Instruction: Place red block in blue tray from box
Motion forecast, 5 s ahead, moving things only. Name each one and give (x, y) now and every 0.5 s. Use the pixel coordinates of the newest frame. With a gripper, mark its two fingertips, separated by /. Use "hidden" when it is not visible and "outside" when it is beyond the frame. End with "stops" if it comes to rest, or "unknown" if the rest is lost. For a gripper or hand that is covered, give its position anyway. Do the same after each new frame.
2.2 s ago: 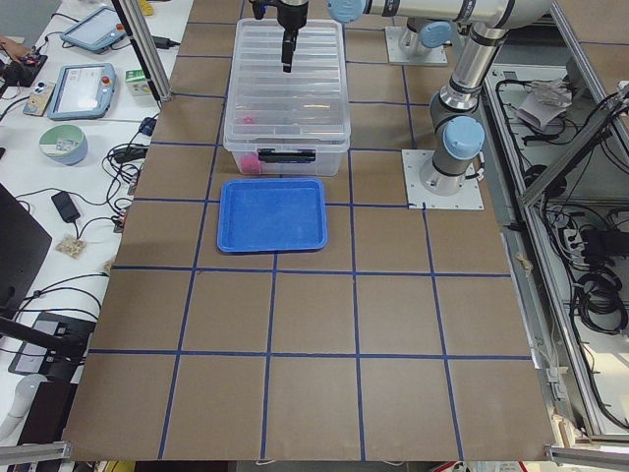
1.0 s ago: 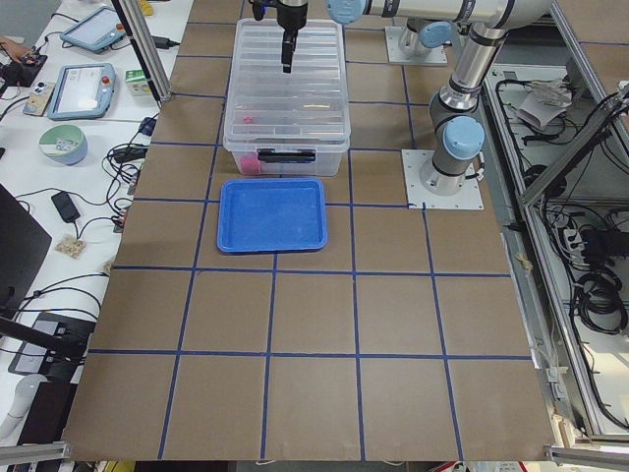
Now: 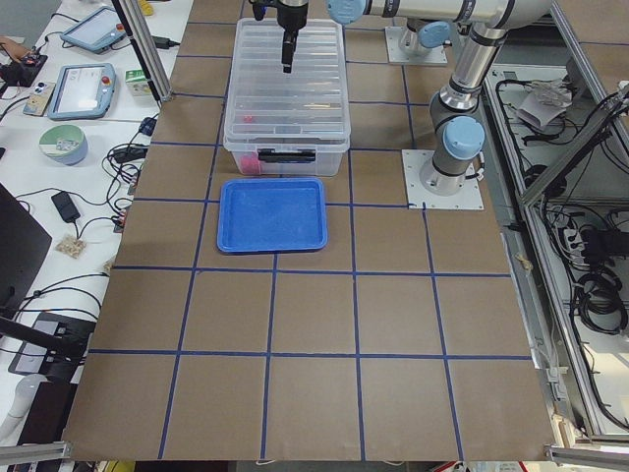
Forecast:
clear plastic box lid: (288, 80) (288, 68) (288, 59) (289, 51) stops
black robot gripper: (287, 72)/(285, 63) (287, 73)/(285, 63) (287, 73)/(285, 63) (285, 74)/(283, 64) (284, 75)/(282, 65) (288, 80)/(286, 70) (283, 113)/(281, 103) (288, 132)/(286, 121) (293, 151)/(291, 139) (295, 153)/(293, 143) (296, 155)/(295, 147)

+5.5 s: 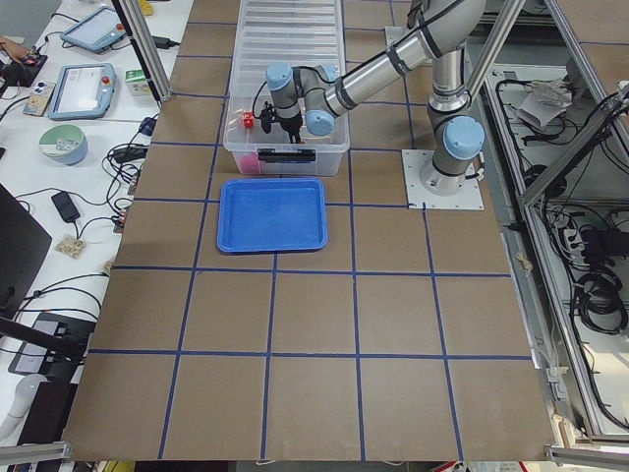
clear plastic box lid: (289, 47) (289, 47) (289, 47) (289, 47) (289, 47) (289, 47) (289, 47) (289, 48) (289, 52) (289, 57) (289, 64)
red block: hidden hidden (270, 133) (270, 149) (270, 180) (269, 211) (269, 217) stops
black robot gripper: (298, 157)/(297, 151) (286, 150)/(285, 143) (274, 142)/(273, 136) (268, 155)/(267, 148) (267, 186)/(266, 178) (266, 217)/(265, 209) (264, 203)/(262, 193) (264, 174)/(260, 163) (272, 127)/(269, 117) (281, 80)/(278, 71) (282, 76)/(280, 67)

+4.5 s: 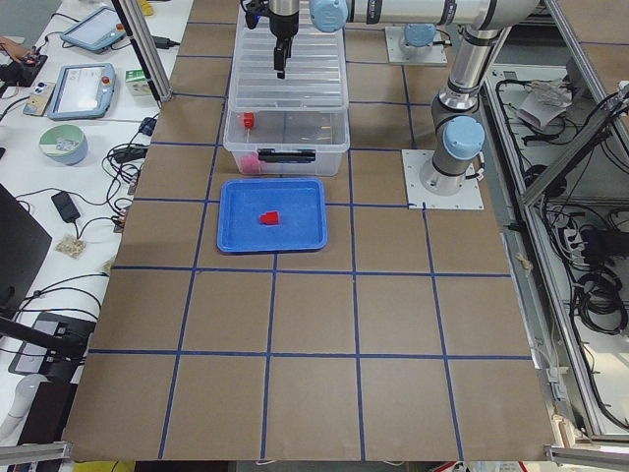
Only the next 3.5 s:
clear plastic box lid: (289, 57) (289, 65) (288, 73) (288, 80) stops

